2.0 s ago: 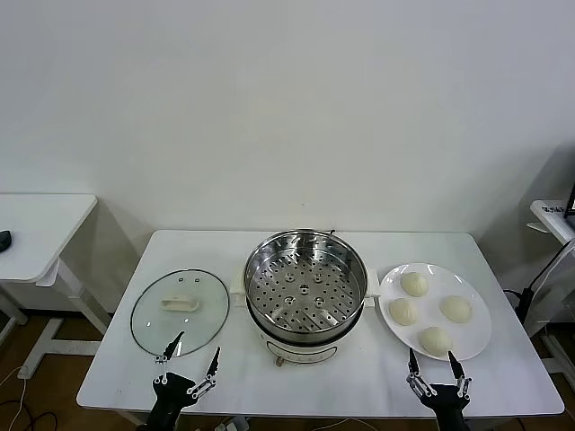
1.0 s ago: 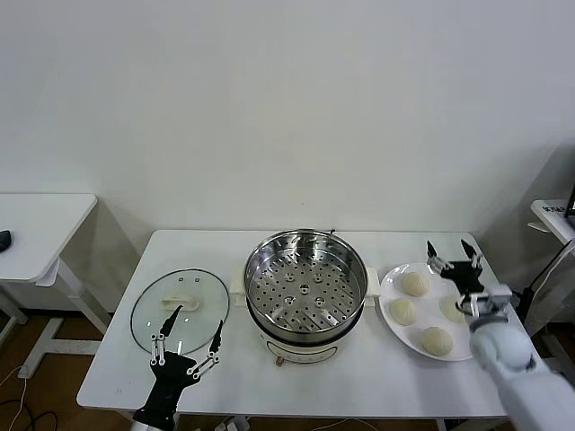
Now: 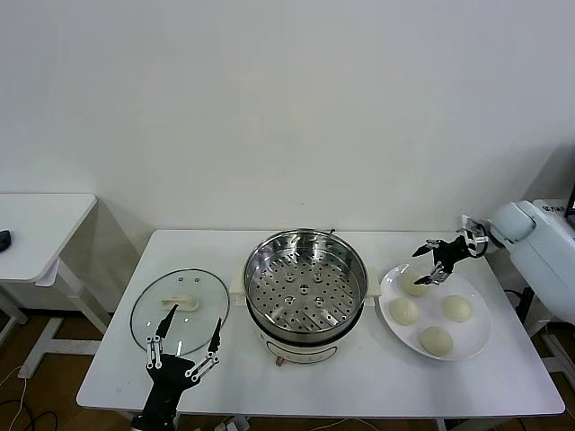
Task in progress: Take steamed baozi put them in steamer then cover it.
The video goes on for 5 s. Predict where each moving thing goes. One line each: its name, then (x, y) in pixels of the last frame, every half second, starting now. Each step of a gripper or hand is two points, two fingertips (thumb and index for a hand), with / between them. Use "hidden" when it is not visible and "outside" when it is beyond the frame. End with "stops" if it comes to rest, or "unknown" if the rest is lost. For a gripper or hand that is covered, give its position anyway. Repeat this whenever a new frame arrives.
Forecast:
white baozi: (414, 284) (414, 284) (414, 284) (414, 283) (394, 271) (354, 249) (318, 236) (306, 254) (302, 260) stops
robot's left gripper: (174, 307)/(220, 321) (173, 308)/(219, 321) (172, 310)/(218, 323) (169, 308)/(216, 321) (170, 304)/(217, 317) (169, 304)/(216, 317) (167, 303)/(215, 316) (166, 303)/(214, 315) (164, 302)/(211, 314) (165, 301)/(212, 313) (168, 299)/(216, 312)
robot's right gripper: (419, 261)/(423, 288) (421, 266)/(428, 292) (418, 268)/(425, 294) (418, 272)/(424, 294) (406, 246)/(416, 267) (344, 212)/(365, 227) (308, 237)/(332, 244) (298, 255)/(322, 259) (292, 255)/(324, 262) (330, 219)/(359, 240) (394, 241)/(412, 269)

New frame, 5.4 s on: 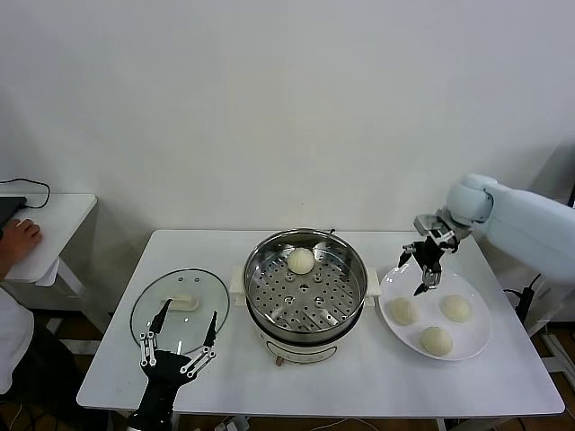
white baozi: (403, 312) (403, 312) (403, 312) (406, 298) (376, 242) (301, 253) (285, 269) (270, 285) (267, 289) stops
human hand: (17, 220)/(31, 221) (9, 199)/(18, 203) outside outside outside outside outside outside outside outside outside
robot's right gripper: (407, 272)/(421, 301) (403, 292)/(415, 321) (403, 300)/(412, 324) (406, 280)/(416, 302) (363, 230)/(376, 252) (294, 248)/(306, 270) (272, 267)/(283, 289) (268, 272)/(280, 299) (303, 246)/(320, 276) (411, 249)/(433, 281) (444, 297)/(463, 329)

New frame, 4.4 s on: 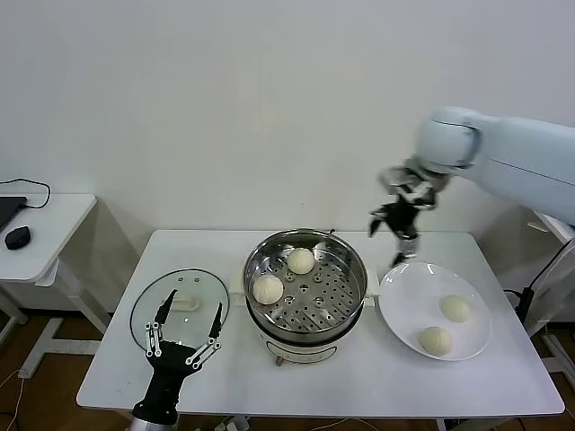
white baozi: (436, 340) (436, 340) (436, 340) (435, 340) (427, 308) (369, 259) (323, 275) (313, 290) (310, 302) (308, 313) (308, 313)
robot's right gripper: (393, 241)/(413, 272) (444, 290)/(464, 322) (438, 317)/(454, 349) (433, 328)/(445, 353) (425, 295)/(439, 318) (358, 240)/(382, 258) (308, 275)/(337, 280) (303, 308)/(332, 307) (297, 310)/(333, 306) (335, 252)/(370, 267) (430, 244)/(451, 273)

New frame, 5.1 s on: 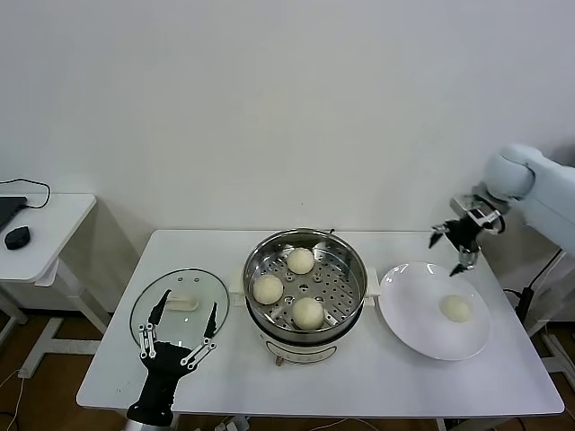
white baozi: (456, 308) (456, 308) (456, 308) (456, 308) (435, 272) (387, 242) (343, 259) (333, 277) (334, 281) stops
robot's left gripper: (166, 293)/(215, 306) (167, 296)/(215, 309) (167, 297)/(215, 310) (166, 297)/(214, 309) (169, 294)/(217, 308) (173, 293)/(221, 307) (169, 291)/(217, 304) (166, 290)/(215, 303) (165, 291)/(214, 304) (165, 289)/(214, 303) (165, 281)/(213, 294)
robot's right gripper: (440, 250)/(459, 279) (460, 278)/(473, 307) (458, 293)/(469, 322) (459, 298)/(467, 321) (449, 267)/(459, 288) (386, 229)/(399, 250) (342, 250)/(354, 271) (334, 268)/(346, 288) (337, 271)/(350, 293) (325, 259)/(340, 289) (314, 183)/(308, 219)

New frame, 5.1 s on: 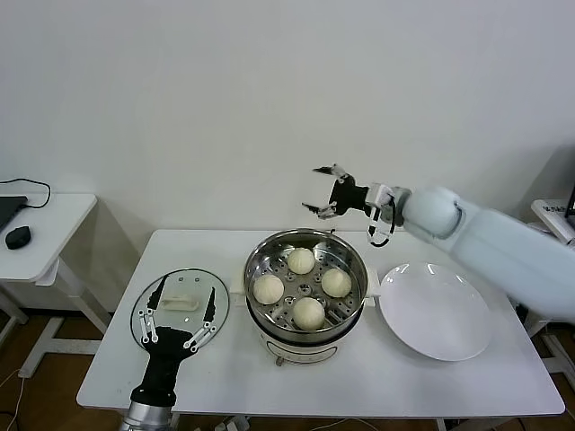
glass lid with white handle: (180, 312) (180, 312) (180, 312) (180, 312) (180, 312) (180, 312) (179, 312) (176, 312) (164, 300) (186, 263) (241, 258)
robot's left gripper: (164, 279)/(213, 292) (159, 270)/(204, 283) (169, 290)/(188, 309) (171, 296)/(178, 315) (173, 285)/(178, 304) (177, 278)/(181, 297) (178, 276)/(182, 294) (179, 283)/(181, 290) (166, 274)/(167, 277) (174, 233)/(175, 236) (237, 220)/(238, 223)
robot's right gripper: (322, 167)/(309, 201) (405, 175)/(370, 188) (465, 241)/(427, 240) (478, 277)/(439, 273) (479, 286)/(440, 282) (478, 289)/(439, 285) (483, 289)/(443, 285) (483, 289)/(444, 285) (480, 287)/(441, 284) (473, 285)/(435, 281) (470, 283)/(432, 279)

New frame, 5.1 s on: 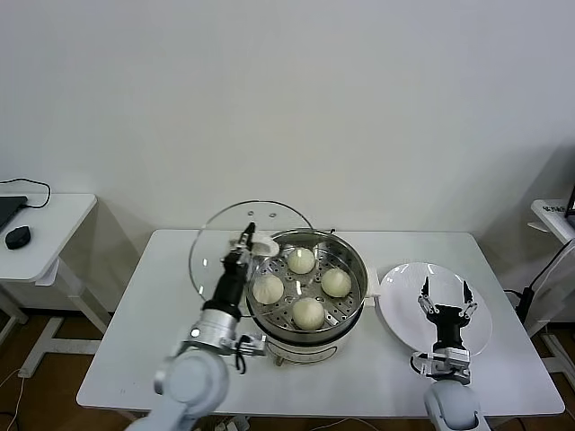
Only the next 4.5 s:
glass lid with white handle: (253, 259) (281, 270) (304, 279) stops
robot's left gripper: (249, 223)/(250, 226) (285, 242)/(286, 246) (301, 245)/(302, 248) (309, 245)/(309, 248) (308, 245)/(308, 249) (307, 243)/(306, 247) (308, 245)/(308, 249) (308, 246)/(308, 250) (308, 238)/(307, 256) (301, 242)/(302, 269)

